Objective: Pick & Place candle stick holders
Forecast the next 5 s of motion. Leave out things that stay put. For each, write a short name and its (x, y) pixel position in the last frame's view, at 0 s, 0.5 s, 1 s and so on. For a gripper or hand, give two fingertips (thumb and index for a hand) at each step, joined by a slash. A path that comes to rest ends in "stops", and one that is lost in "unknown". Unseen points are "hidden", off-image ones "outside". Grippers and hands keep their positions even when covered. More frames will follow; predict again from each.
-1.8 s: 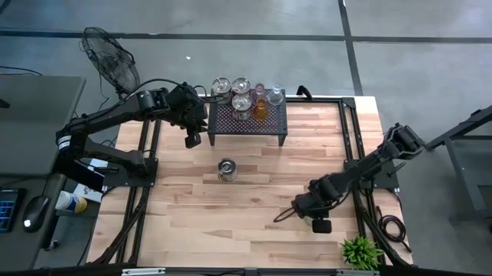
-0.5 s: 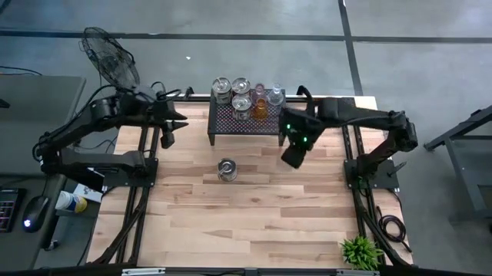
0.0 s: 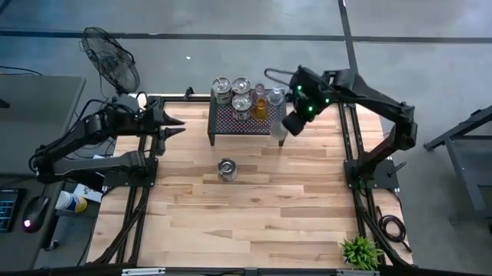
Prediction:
clear glass candlestick holder: (280, 129) (275, 113) (276, 112) (278, 112) (279, 95) (281, 94) (280, 106) (277, 108) stops
robot's right gripper: (289, 127)/(289, 127) (284, 111)/(284, 111) (282, 109)/(283, 109) (284, 109)/(285, 109) (287, 91)/(287, 91) (288, 94)/(289, 94) (286, 104)/(286, 103) (282, 105)/(283, 104) stops

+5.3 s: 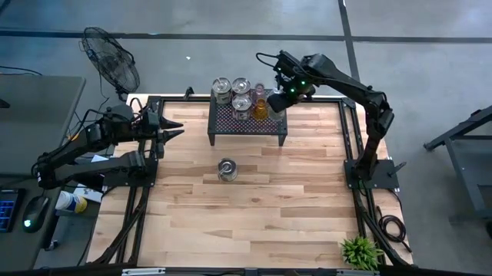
robot's left gripper: (184, 125)/(184, 130) (184, 125)/(184, 130) (184, 125)/(184, 130) (184, 125)/(184, 130) (184, 125)/(184, 130) (184, 125)/(184, 130) (184, 125)/(184, 130) (186, 127)/(187, 131) (188, 125)/(189, 129) (188, 123)/(190, 126) (197, 119)/(198, 122)
robot's right gripper: (282, 107)/(282, 107) (279, 109)/(280, 108) (279, 108)/(281, 107) (275, 105)/(277, 104) (276, 104)/(278, 103) (278, 103)/(281, 101) (285, 95)/(290, 92) (295, 92)/(299, 88) (283, 111)/(286, 105) (280, 141)/(282, 136) (295, 163)/(294, 158)

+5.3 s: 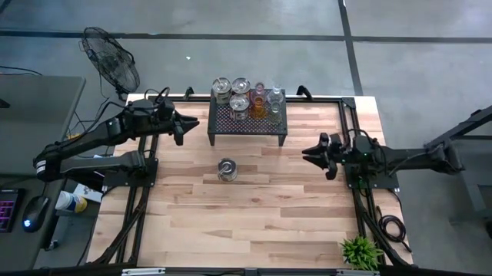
robot's left gripper: (197, 118)/(199, 121) (198, 119)/(200, 121) (198, 119)/(200, 121) (200, 120)/(201, 122) (201, 121)/(203, 123) (209, 132)/(211, 134) (215, 146)/(217, 148) (216, 152)/(219, 154) (213, 157)/(216, 159) (215, 162)/(219, 164) (217, 163)/(221, 165)

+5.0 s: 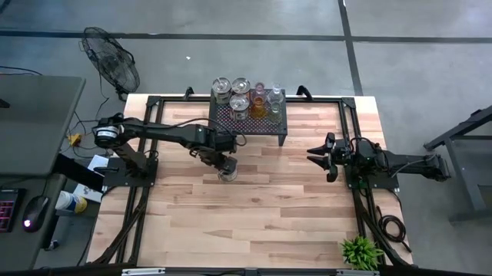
silver glass candle holder: (227, 169) (228, 170) (226, 173) (225, 174) (221, 169) (218, 165) (216, 155) (217, 141) (215, 132) (216, 124) (217, 115)
robot's left gripper: (217, 163)/(221, 165) (219, 166)/(222, 167) (217, 167)/(217, 167) (217, 167)/(217, 167) (214, 165)/(214, 165) (212, 160)/(212, 160) (211, 140)/(211, 140) (211, 129)/(211, 129) (207, 118)/(207, 118) (205, 106)/(205, 106) (209, 100)/(209, 100)

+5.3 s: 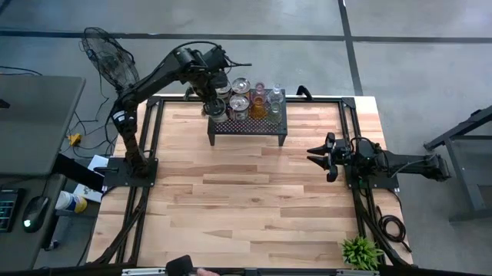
human hand: (200, 274)/(198, 271) (204, 274)/(201, 270) (206, 274)/(203, 267) (208, 274)/(206, 264) outside outside outside outside outside outside outside
robot's left gripper: (213, 98)/(213, 98) (215, 99)/(215, 99) (216, 98)/(216, 98) (217, 97)/(217, 97) (217, 96)/(217, 96) (216, 95)/(217, 96) (215, 92)/(216, 95) (226, 93)/(227, 98) (236, 111)/(236, 116) (227, 130)/(227, 134) (210, 145)/(210, 149)

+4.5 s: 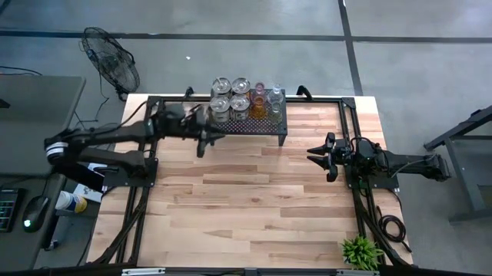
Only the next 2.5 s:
robot's left gripper: (227, 130)/(227, 134) (210, 145)/(210, 149) (198, 154)/(197, 158) (198, 163)/(197, 167) stops

